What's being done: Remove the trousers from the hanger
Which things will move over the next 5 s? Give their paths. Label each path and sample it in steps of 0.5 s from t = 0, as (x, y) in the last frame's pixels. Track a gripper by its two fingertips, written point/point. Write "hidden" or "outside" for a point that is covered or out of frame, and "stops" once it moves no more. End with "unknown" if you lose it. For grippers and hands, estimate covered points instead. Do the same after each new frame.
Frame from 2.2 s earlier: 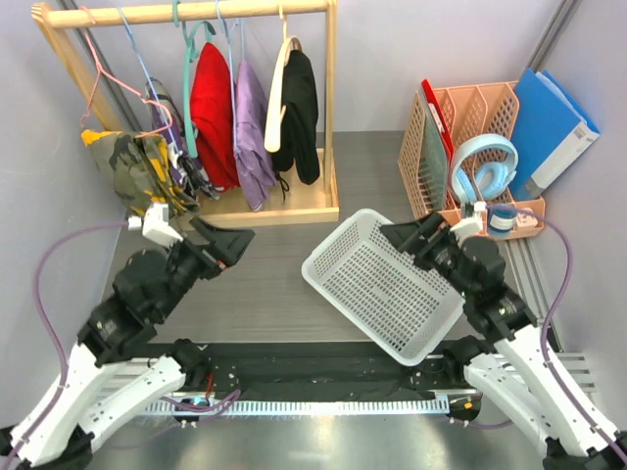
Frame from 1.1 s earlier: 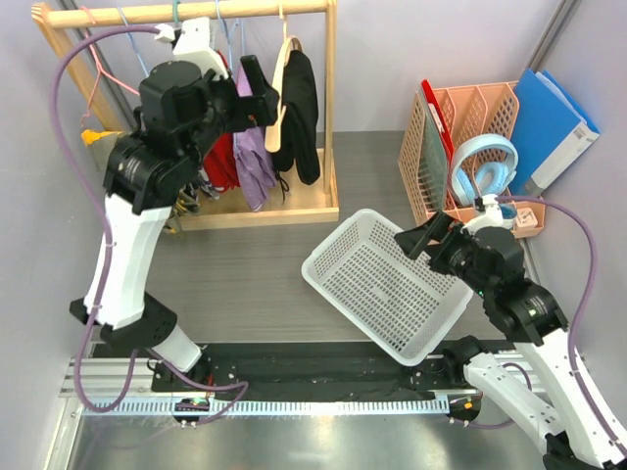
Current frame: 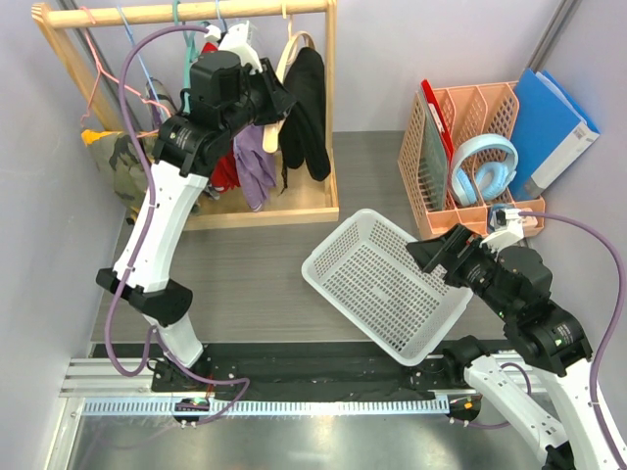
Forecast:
cream hanger: (287, 75) (285, 70) (282, 67) (278, 74) (261, 112) (258, 161) (270, 215) (289, 247) (303, 252) (321, 239) (341, 203)
black trousers: (305, 115) (301, 109) (297, 109) (293, 118) (283, 161) (291, 201) (311, 252) (336, 287) (342, 296) (351, 309) (349, 268)
robot's left gripper: (286, 98)/(292, 97) (280, 88)/(286, 87) (268, 64)/(275, 63) (275, 80)/(281, 79) (259, 124)/(265, 122) (239, 173)/(244, 172) (230, 242)/(233, 246) (238, 269)/(238, 275) (248, 260)/(247, 266) (251, 230)/(252, 236) (206, 181)/(229, 182)
robot's right gripper: (408, 244)/(435, 255) (410, 244)/(436, 254) (411, 244)/(437, 254) (409, 245)/(435, 256) (401, 249)/(429, 258) (397, 247)/(429, 246) (379, 214)/(408, 194) (372, 227)/(382, 186) (366, 260)/(362, 235) (369, 255)/(367, 250) (368, 221)/(370, 220)

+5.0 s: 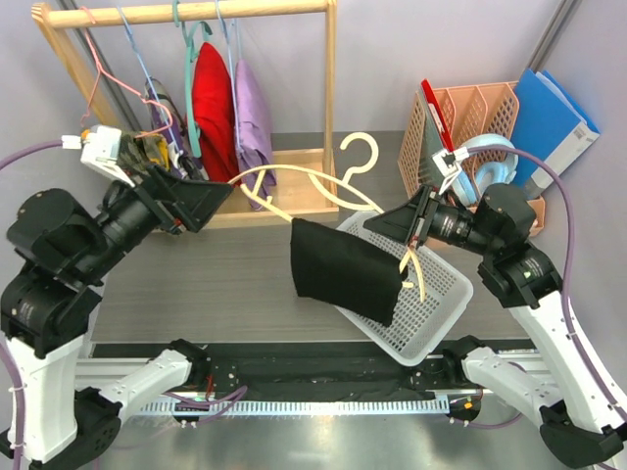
cream hanger: (338, 204) (388, 199) (387, 200) (387, 201) (387, 202) (389, 198) (375, 199) (314, 215) (236, 232) (220, 245) (188, 254)
black trousers: (347, 269) (388, 251) (387, 250) (382, 253) (379, 255) (379, 248) (363, 244) (317, 259) (251, 275) (243, 280) (212, 292)
robot's left gripper: (207, 182)/(231, 184) (309, 203)/(324, 196) (370, 198)/(378, 194) (385, 193)/(392, 189) (388, 186)/(395, 182) (400, 180)/(401, 178) (397, 188)/(397, 188) (320, 194)/(320, 194) (248, 216)/(248, 216) (229, 229)/(229, 229) (194, 240)/(194, 240)
robot's right gripper: (366, 222)/(368, 221) (386, 208)/(388, 208) (388, 211)/(389, 212) (389, 210)/(391, 211) (389, 214)/(390, 214) (387, 213)/(388, 214) (384, 225)/(388, 225) (380, 224)/(396, 216) (332, 235)/(351, 225) (276, 302)/(300, 271) (258, 354)/(283, 309)

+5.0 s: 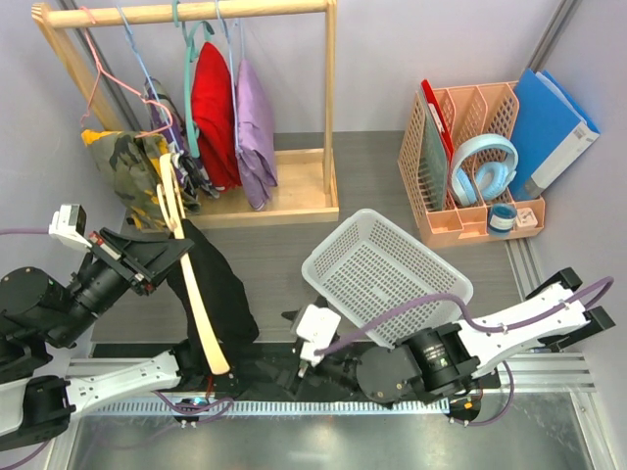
cream hanger: (187, 255) (187, 257) (190, 258) (192, 259) (192, 263) (195, 267) (185, 269) (183, 277) (193, 284) (193, 278) (195, 272)
black trousers: (212, 292) (214, 293) (217, 296) (226, 296) (220, 293) (214, 288) (213, 282) (217, 249) (276, 206) (380, 212) (389, 250)
robot's left gripper: (193, 240)/(193, 240) (188, 242)/(188, 242) (196, 245)/(196, 245) (199, 245)/(199, 245) (199, 245)/(199, 245) (204, 244)/(204, 244) (191, 249)/(191, 249) (186, 253)/(186, 253) (195, 260)/(195, 260) (200, 258)/(200, 258) (202, 255)/(202, 255)
robot's right gripper: (258, 357)/(282, 312) (233, 354)/(257, 310) (220, 348)/(240, 309) (219, 328)/(230, 308) (219, 316)/(221, 313) (215, 300)/(218, 297) (214, 275)/(217, 272) (220, 237)/(224, 235) (281, 152)/(285, 150) (414, 179)/(418, 179) (450, 220)/(453, 220)

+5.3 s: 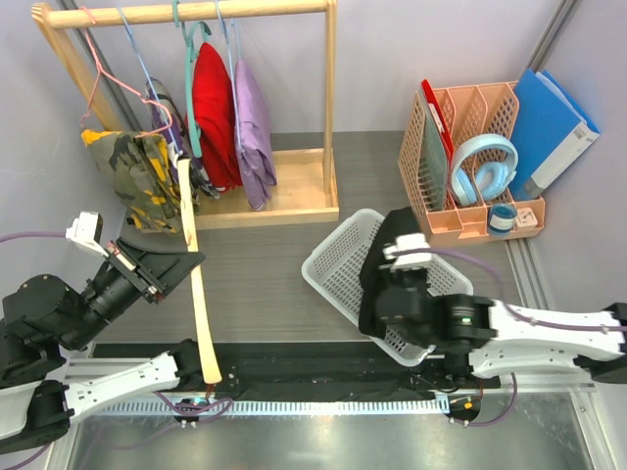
cream hanger: (197, 268) (210, 263) (226, 258) (258, 244) (280, 223) (295, 220) (304, 223) (307, 215) (308, 204) (292, 166) (255, 105)
black trousers: (394, 272) (375, 275) (363, 277) stops
robot's left gripper: (204, 253)/(204, 253) (214, 252)/(214, 252) (237, 242)/(237, 242) (266, 229)/(266, 229) (296, 211)/(296, 211) (305, 206)/(305, 206) (314, 202)/(314, 202) (317, 205)/(317, 204) (303, 210)/(309, 200) (227, 227)/(235, 219) (209, 239)/(223, 235)
robot's right gripper: (399, 247)/(402, 247) (345, 261)/(358, 257) (341, 274)/(376, 265) (338, 299)/(364, 286) (326, 301)/(330, 285) (281, 305)/(286, 295) (296, 296)/(296, 295) (288, 277)/(293, 271) (283, 272)/(285, 271) (262, 217)/(263, 217) (226, 140)/(227, 140)

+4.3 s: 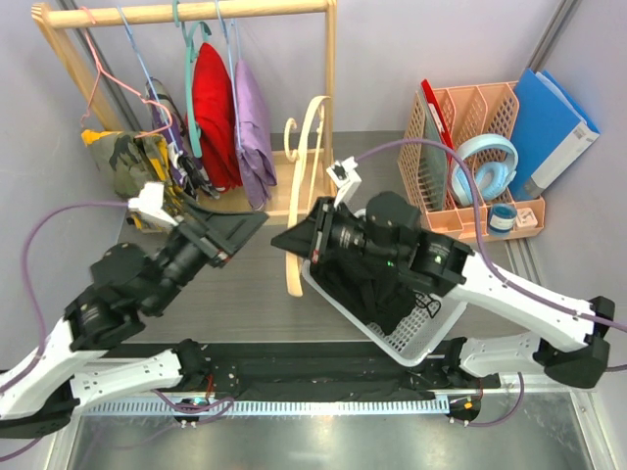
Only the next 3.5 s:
cream hanger: (304, 186) (267, 125) (250, 87) (258, 74) (268, 72) (281, 74) (294, 74) (301, 74)
robot's left gripper: (256, 223)/(265, 213) (216, 235)/(230, 230) (199, 247)/(212, 243) (209, 253)/(224, 250) (211, 254)/(227, 251) (214, 256)/(229, 253) (209, 263)/(224, 259) (240, 286)/(251, 287)
robot's right gripper: (275, 239)/(277, 238) (235, 165)/(236, 166) (223, 115)/(224, 116) (234, 92)/(234, 93) (236, 94)/(237, 95) (238, 111)/(258, 123) (273, 148)/(306, 152) (333, 238)/(362, 237)

